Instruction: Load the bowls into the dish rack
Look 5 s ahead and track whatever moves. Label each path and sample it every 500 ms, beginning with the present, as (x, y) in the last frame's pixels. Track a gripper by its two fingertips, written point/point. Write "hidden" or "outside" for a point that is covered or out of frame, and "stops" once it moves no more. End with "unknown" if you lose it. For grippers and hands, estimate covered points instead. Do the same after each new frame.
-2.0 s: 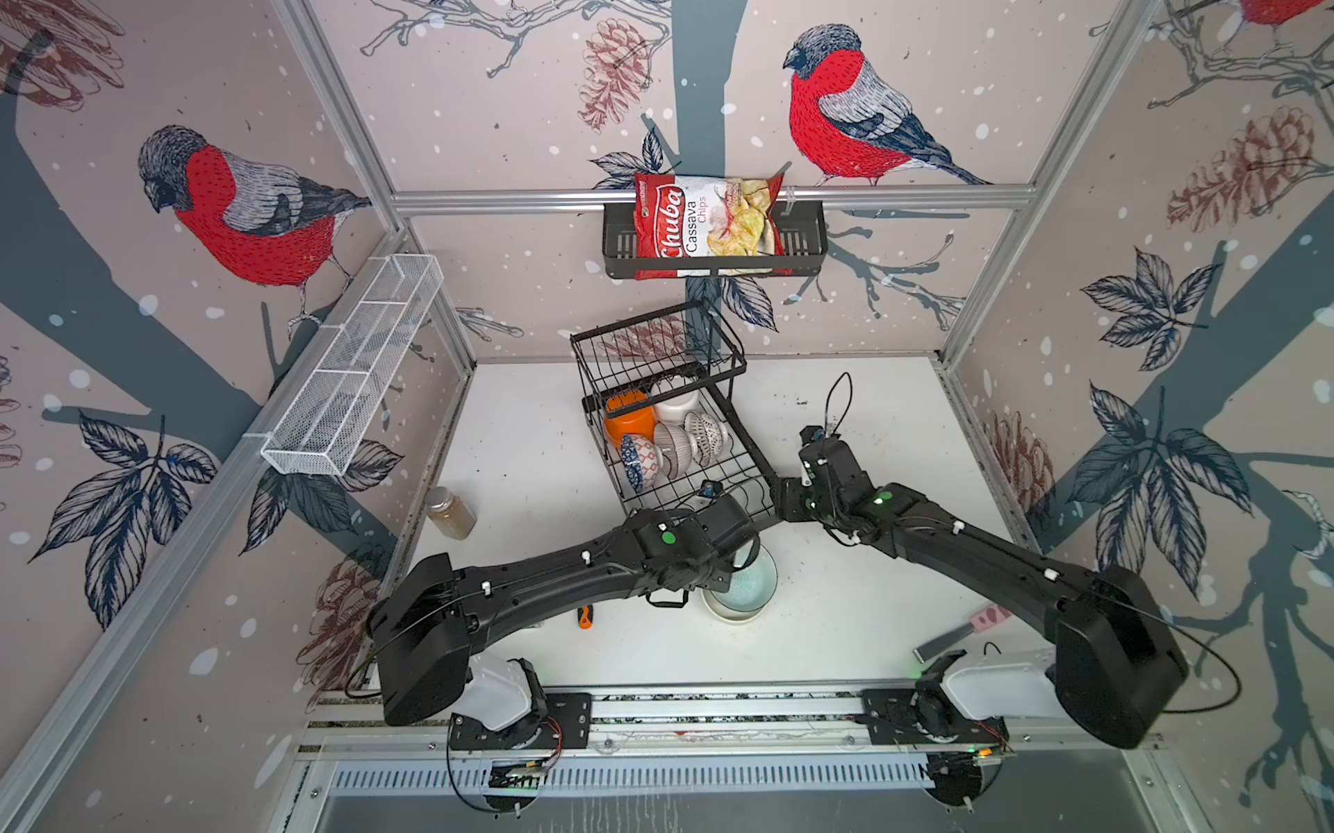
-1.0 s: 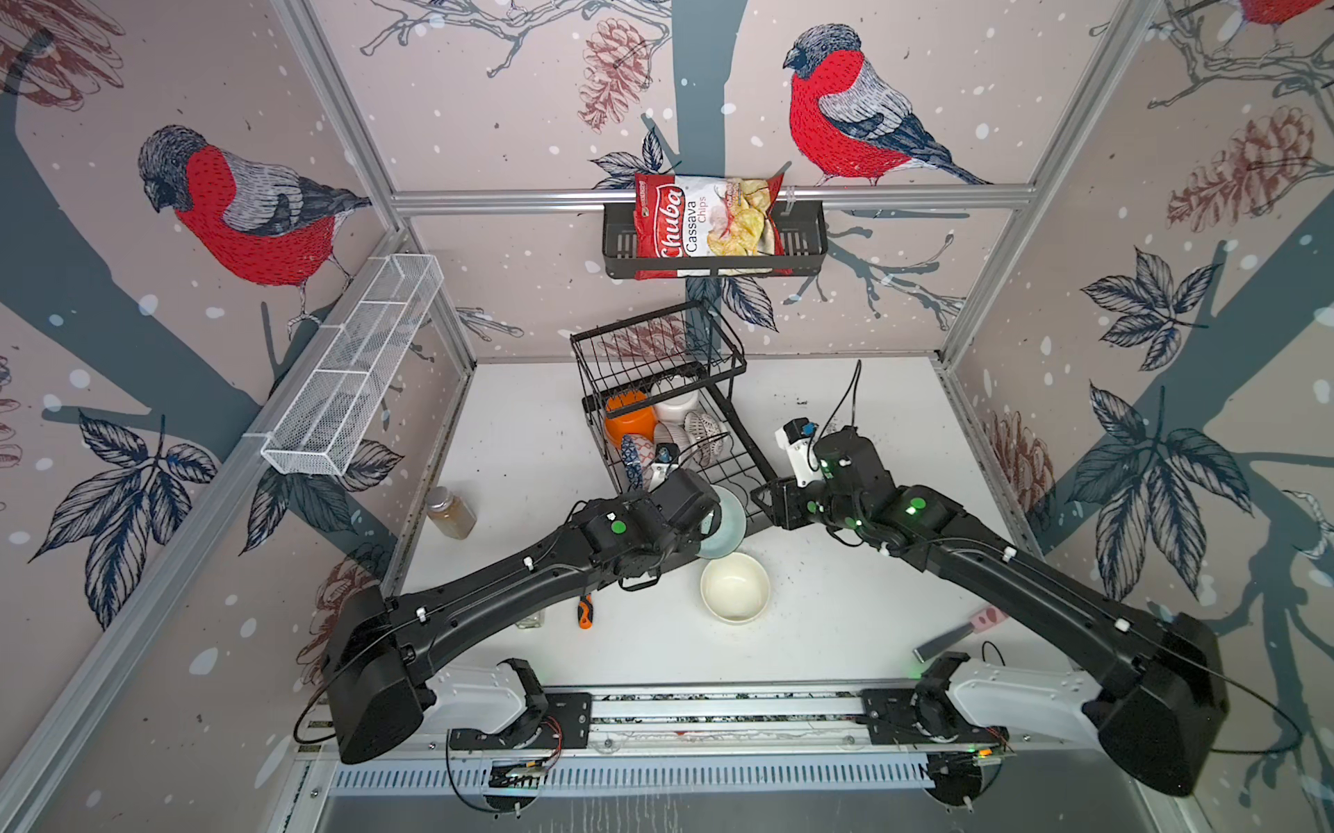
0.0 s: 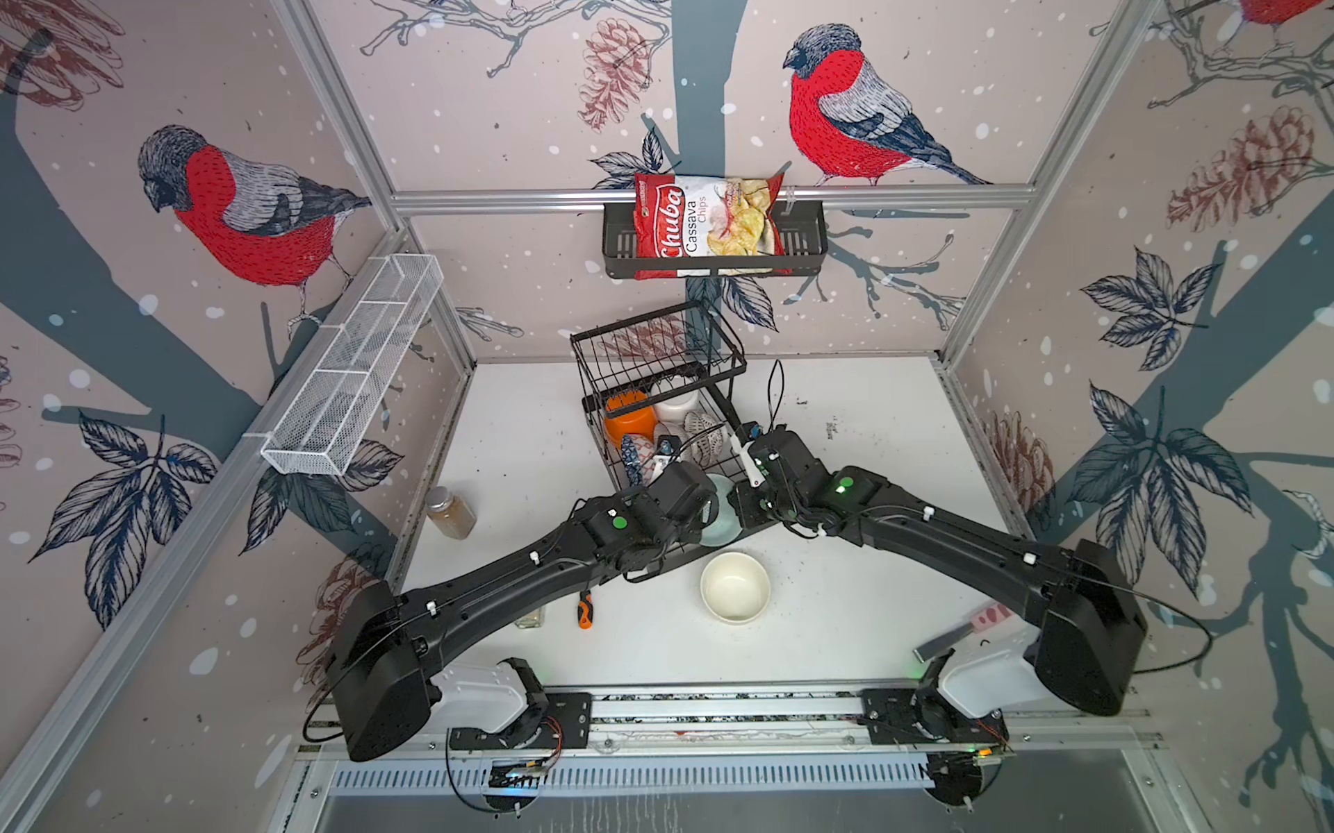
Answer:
robot's left gripper: (679, 502)/(683, 502) (669, 500)/(692, 502) (625, 502)/(679, 499) (603, 510)/(655, 504) (593, 512)/(643, 504) stops
robot's right gripper: (728, 499)/(739, 496) (735, 493)/(738, 492) (759, 475)/(762, 474) (766, 460)/(769, 459) (767, 460)/(770, 459) (764, 464)/(766, 462) (759, 461)/(762, 459) (753, 464)/(755, 462) (749, 466)/(752, 465) (742, 478)/(751, 472) (733, 481)/(752, 468)

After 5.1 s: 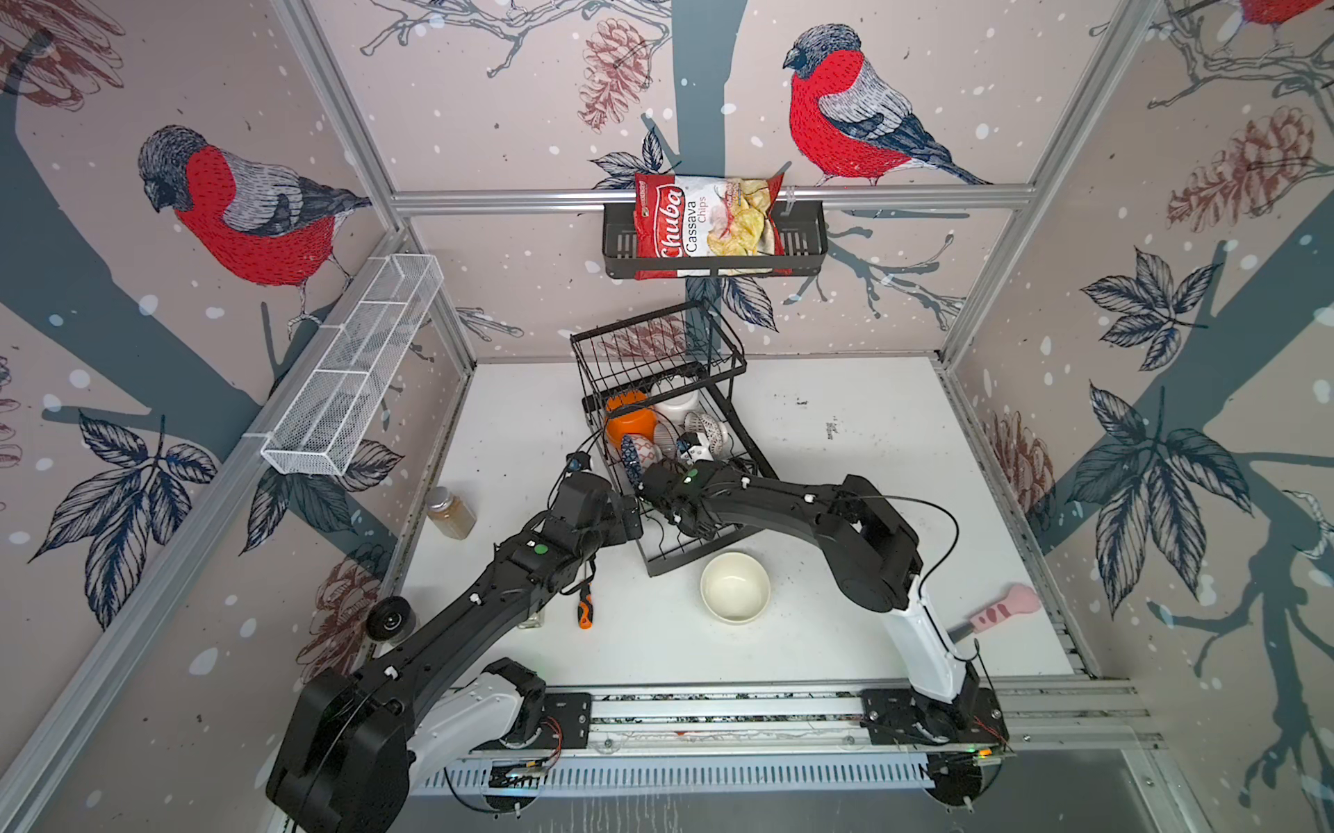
cream bowl: (734, 587) (734, 587) (734, 587) (734, 587) (734, 587) (734, 587) (734, 587) (737, 588) (726, 575) (703, 550) (683, 529)
robot's left gripper: (588, 514)/(637, 505) (590, 513)/(639, 504) (604, 508)/(652, 503) (643, 523)/(692, 526) (670, 547)/(716, 554) (689, 569)/(728, 578) (699, 579)/(720, 585) (711, 581)/(713, 582) (708, 572)/(712, 573) (671, 543)/(676, 543) (645, 526)/(649, 526)
robot's right gripper: (731, 479)/(754, 464) (723, 470)/(755, 453) (726, 472)/(764, 457) (761, 451)/(806, 446) (790, 460)/(835, 460) (794, 471)/(838, 472) (795, 477)/(838, 476) (796, 479)/(838, 479) (794, 478)/(837, 477) (770, 464)/(809, 459) (725, 489)/(751, 479)

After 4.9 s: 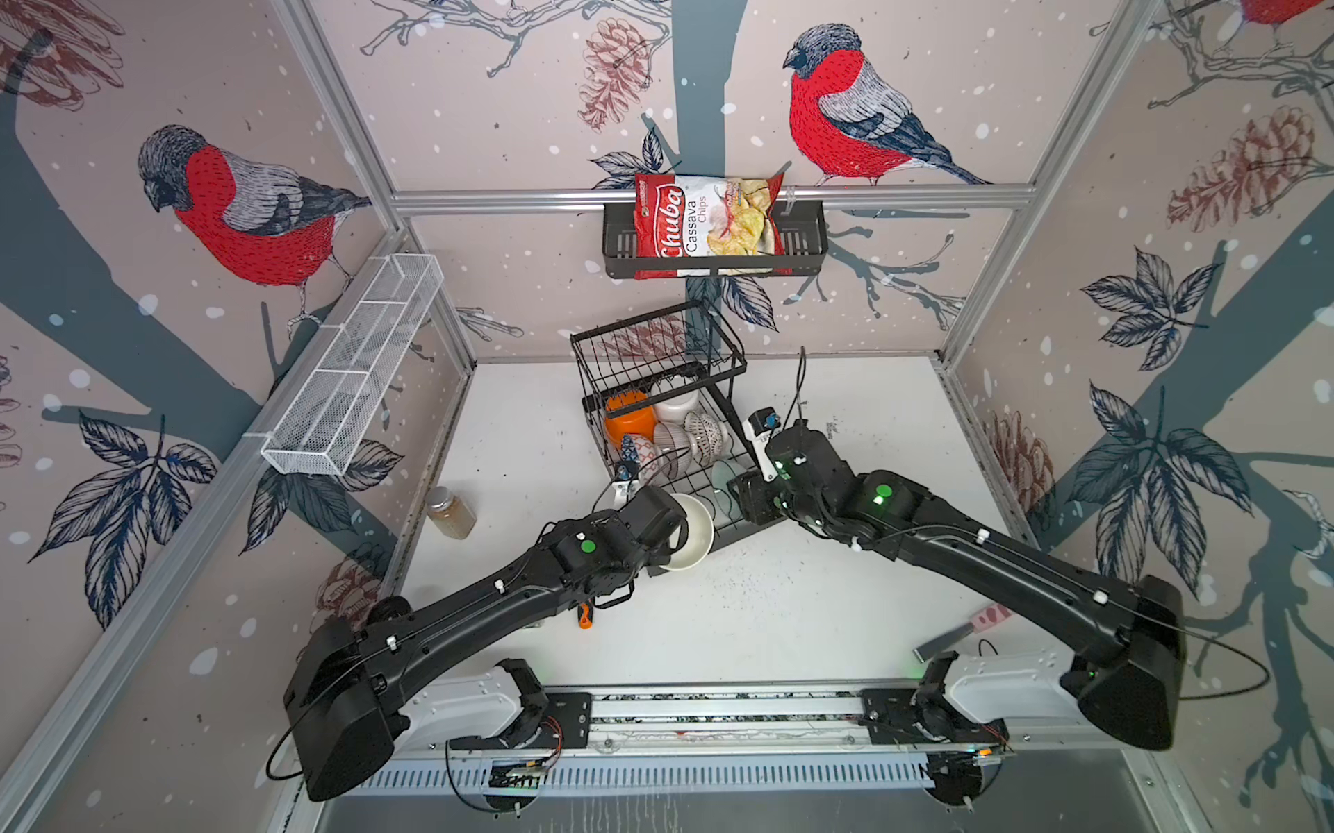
cream bowl: (684, 531) (678, 515) (674, 510) (671, 503) hidden hidden (699, 483) stops
robot's left gripper: (645, 529)/(649, 529) (641, 511)/(645, 510) (642, 509)/(646, 508) (640, 507)/(657, 504) (593, 511)/(643, 497) (563, 516)/(613, 498) (548, 512)/(597, 492) stops
robot's right gripper: (729, 485)/(757, 475) (698, 498)/(717, 490) (693, 495)/(704, 491) (707, 488)/(711, 487) (716, 475)/(720, 473) (720, 471)/(723, 469) (723, 474)/(726, 472) (726, 472)/(729, 471) (723, 472)/(726, 470) (718, 476)/(721, 475) (713, 481)/(715, 480)

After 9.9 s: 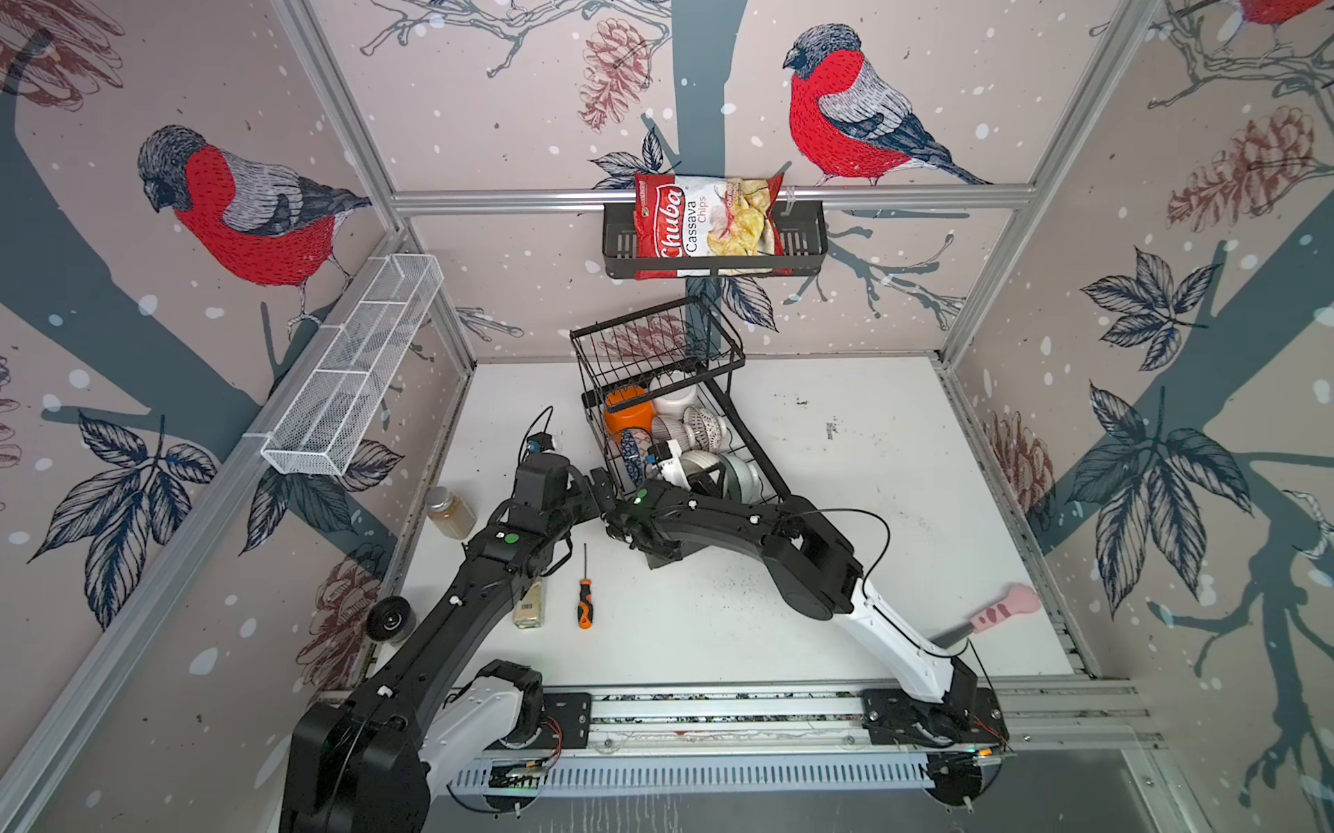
robot's right gripper: (719, 470)/(722, 468) (719, 470)/(722, 469) (722, 465)/(724, 463) (723, 461)/(726, 460) (715, 465)/(717, 464) (715, 475)/(717, 474) (715, 484)/(720, 481) (715, 498)/(730, 489) (709, 498)/(731, 487) (709, 492)/(734, 479) (699, 493)/(725, 477)

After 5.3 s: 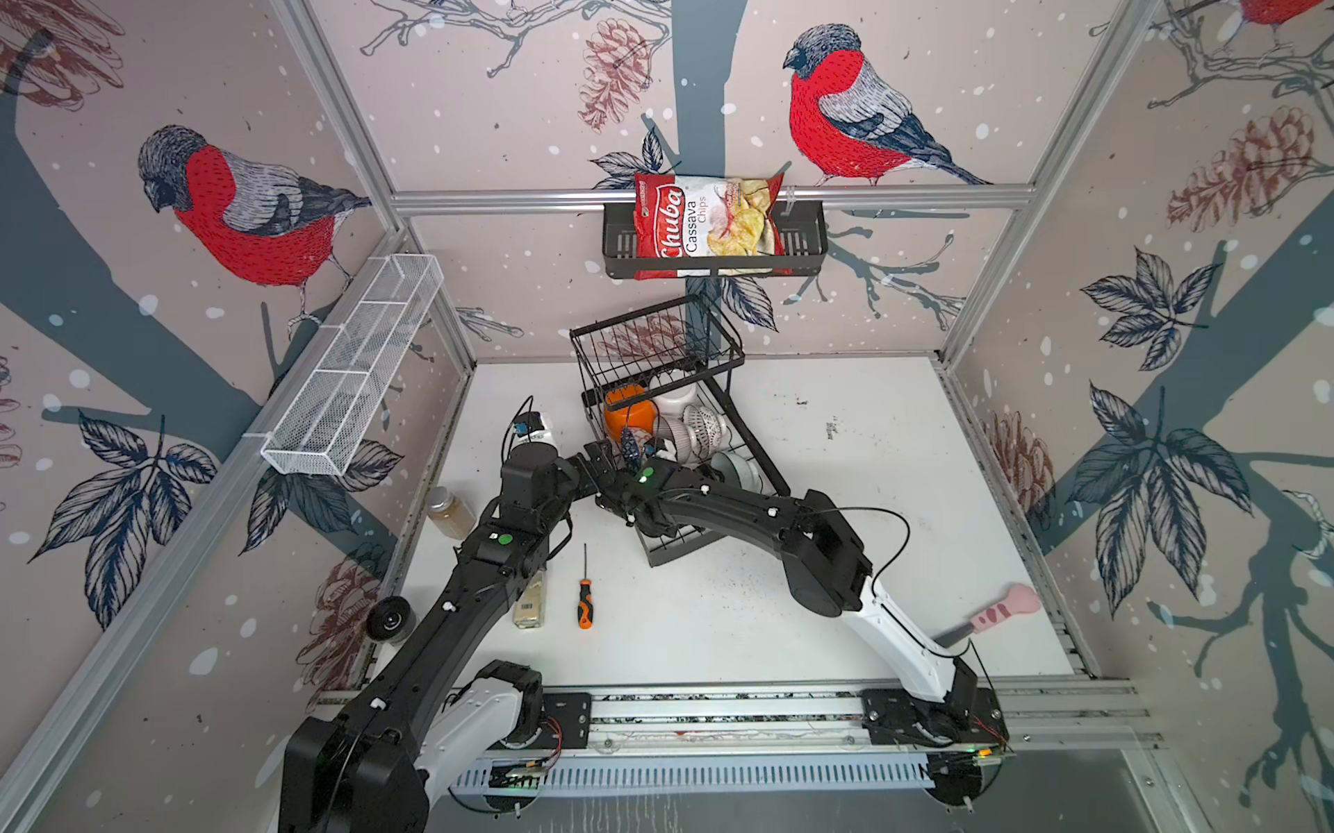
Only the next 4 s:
robot's left gripper: (567, 464)/(611, 448) (564, 463)/(609, 446) (559, 457)/(605, 439) (553, 475)/(601, 457) (517, 474)/(566, 450) (492, 499)/(543, 476) (493, 501)/(544, 485) (492, 481)/(543, 467) (501, 476)/(552, 465)
robot's right gripper: (690, 495)/(719, 476) (674, 497)/(712, 472) (678, 481)/(716, 457) (690, 399)/(752, 387) (829, 400)/(891, 408) (906, 442)/(962, 462) (908, 466)/(960, 487) (891, 456)/(943, 471) (884, 455)/(935, 467)

